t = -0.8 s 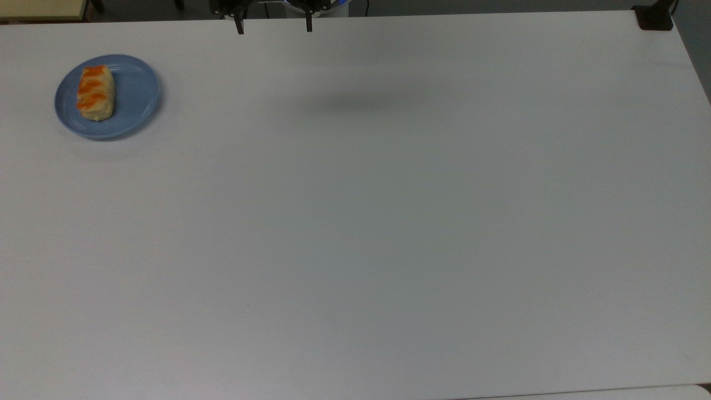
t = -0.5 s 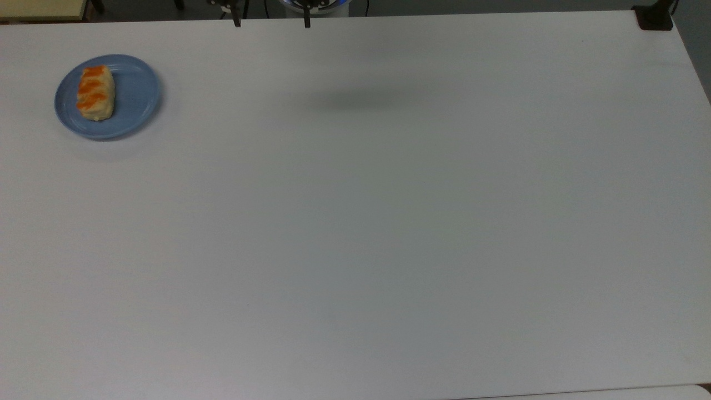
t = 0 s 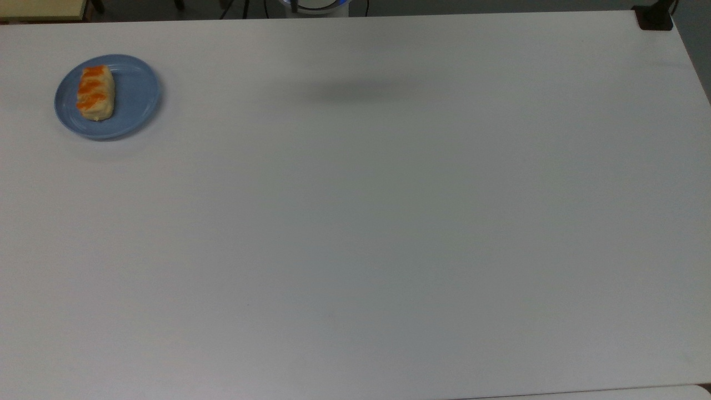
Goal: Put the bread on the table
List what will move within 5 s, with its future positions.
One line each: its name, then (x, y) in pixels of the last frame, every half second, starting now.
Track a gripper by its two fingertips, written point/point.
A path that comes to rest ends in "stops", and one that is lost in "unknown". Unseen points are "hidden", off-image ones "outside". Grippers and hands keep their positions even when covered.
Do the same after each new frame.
golden bread pastry: (96, 93) (96, 93) (96, 93) (96, 93) (99, 99) (111, 107) (183, 111) (286, 114) (334, 108) (338, 103) (338, 103)
blue plate: (108, 97) (108, 97) (108, 97) (108, 97) (111, 102) (119, 112) (123, 116) stops
gripper: (227, 1)/(291, 5) (129, 23)/(186, 27) (78, 62)/(130, 66) (72, 78)/(122, 80) (70, 82)/(112, 83) (105, 105)/(122, 105) (148, 93)/(166, 91) (277, 104)/(296, 100) (316, 100)/(342, 93) (300, 98)/(348, 92) (230, 59)/(288, 62)

